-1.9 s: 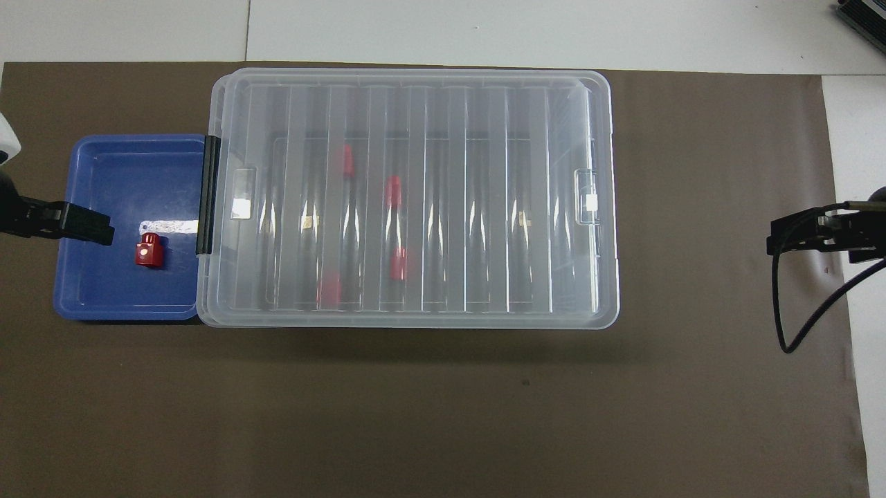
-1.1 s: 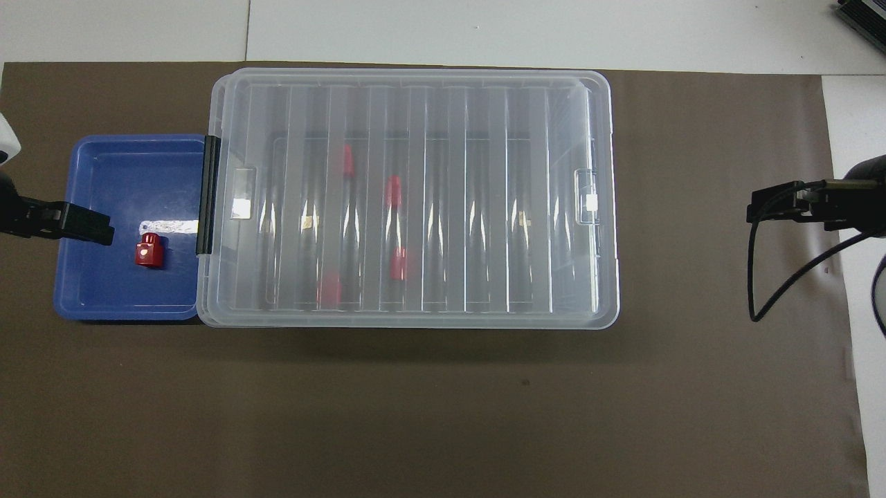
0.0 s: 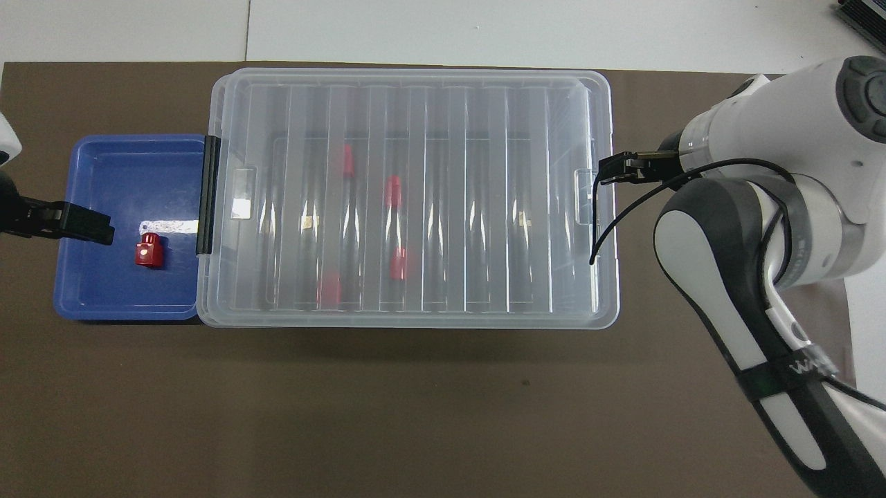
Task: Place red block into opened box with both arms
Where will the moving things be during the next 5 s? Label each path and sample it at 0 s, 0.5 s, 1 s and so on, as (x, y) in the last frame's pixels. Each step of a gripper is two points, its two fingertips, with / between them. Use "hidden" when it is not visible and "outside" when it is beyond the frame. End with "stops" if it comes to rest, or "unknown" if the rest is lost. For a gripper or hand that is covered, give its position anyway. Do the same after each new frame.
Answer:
clear plastic lid: (414, 198) (415, 198) (442, 197) (470, 196) (495, 196) (521, 198) (536, 199) (545, 199) stops
red block: (150, 250) (150, 250) (150, 250) (150, 250) (150, 250) (150, 250) (152, 250) (147, 250) (136, 241) (115, 228) (138, 224)
robot's left gripper: (105, 229)/(30, 223) (101, 226)/(30, 225) (108, 223)/(42, 224) (114, 223)/(54, 226) (131, 234)/(76, 239) (155, 245)/(105, 250) (161, 250)/(112, 254) (155, 253)/(134, 255) (145, 244)/(127, 246) (124, 229)/(103, 231) (186, 222)/(163, 229)
robot's right gripper: (652, 178)/(597, 176) (657, 178)/(602, 178) (676, 177)/(621, 176) (708, 175)/(652, 172) (737, 175)/(679, 173) (763, 177)/(704, 176) (783, 179)/(722, 180) (791, 180)/(730, 181) (800, 176)/(736, 178) (832, 191)/(761, 182) (862, 239)/(786, 227)

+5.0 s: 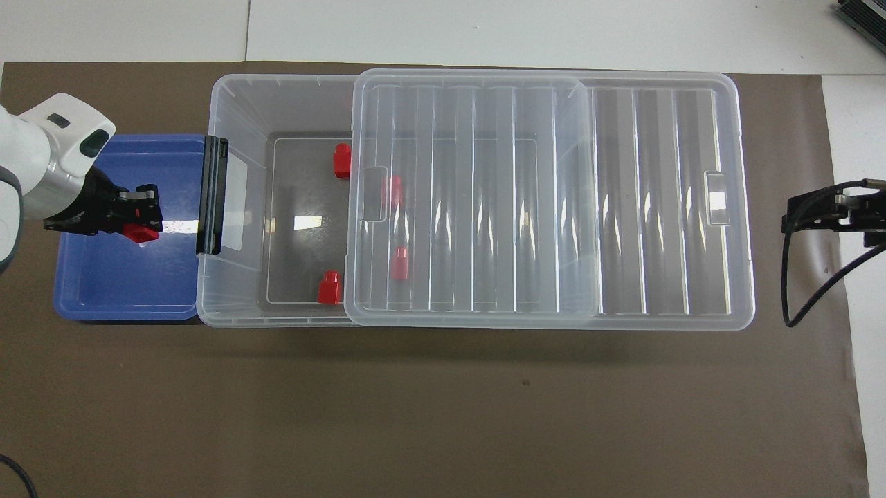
red block: (140, 224) (257, 220) (289, 220) (307, 221) stops
robot's left gripper: (193, 222)/(170, 229) (271, 215)/(250, 224) (297, 222)/(277, 229) (315, 221)/(297, 225) (318, 223)/(301, 227) (325, 221)/(294, 229) (324, 222)/(278, 234) (308, 223)/(259, 238) (280, 211)/(222, 230) (171, 213)/(99, 227) (112, 227)/(36, 229)
robot's right gripper: (861, 240)/(785, 228) (858, 244)/(782, 235) (852, 248)/(777, 239) (852, 249)/(777, 240) (853, 249)/(777, 240) (853, 249)/(777, 240) (853, 249)/(777, 240) (853, 249)/(777, 240) (853, 248)/(777, 239) (845, 225)/(796, 222) (796, 187)/(795, 187)

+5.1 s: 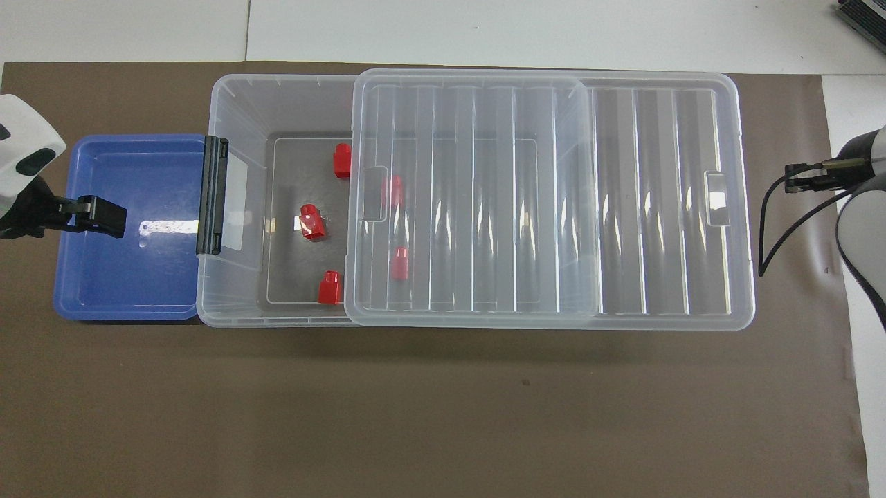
clear plastic lid: (548, 199) (548, 199) (533, 199) (493, 198) (460, 198) (431, 198) (424, 198) stops
robot's left gripper: (113, 228)/(37, 228) (120, 229)/(45, 227) (118, 233)/(40, 231) (134, 235)/(61, 236) stops
robot's right gripper: (793, 184)/(792, 185) (756, 175)/(756, 175) (729, 174)/(728, 174) (689, 174)/(688, 174) (641, 181)/(640, 181) (627, 183)/(626, 183) (621, 185)/(621, 185) (617, 187)/(616, 187) (634, 187)/(619, 187) (725, 186)/(662, 184) (845, 237)/(769, 225)

